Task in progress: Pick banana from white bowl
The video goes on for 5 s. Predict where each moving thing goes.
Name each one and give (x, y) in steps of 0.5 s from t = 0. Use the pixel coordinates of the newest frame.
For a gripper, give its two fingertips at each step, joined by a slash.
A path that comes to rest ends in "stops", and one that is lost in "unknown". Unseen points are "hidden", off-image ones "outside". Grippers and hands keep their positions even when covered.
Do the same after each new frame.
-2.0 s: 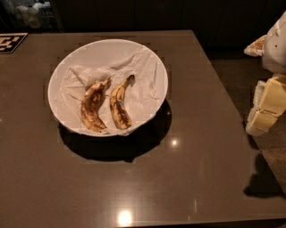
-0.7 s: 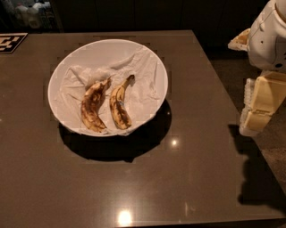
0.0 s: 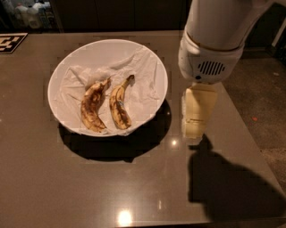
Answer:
robot gripper with yellow fingers: (191, 142)/(189, 56) (181, 136)/(183, 51) (159, 122)/(167, 43) (152, 120)/(165, 42) (142, 118)/(158, 43) (130, 116)/(150, 46) (118, 114)/(141, 48) (113, 116)/(139, 55) (109, 118)/(137, 62) (101, 120)/(141, 71) (99, 121)/(140, 79)

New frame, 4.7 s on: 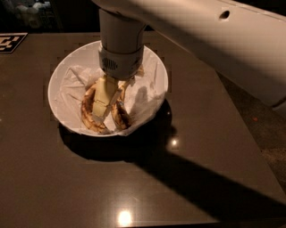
spotted yellow banana with stem: (120, 104) (120, 104) (120, 104) (120, 104) (120, 105) (120, 105) (120, 105) (119, 104) (119, 101) (120, 97) (126, 91)
robot gripper with yellow fingers: (98, 121)/(142, 74) (99, 121)/(140, 81) (101, 122)/(138, 87) (104, 119)/(135, 90) (107, 117)/(132, 94) (107, 117)/(131, 96) (110, 118)/(129, 101) (112, 118)/(127, 103) (113, 115)/(126, 100) (117, 111)/(128, 96) (125, 105)/(135, 90)

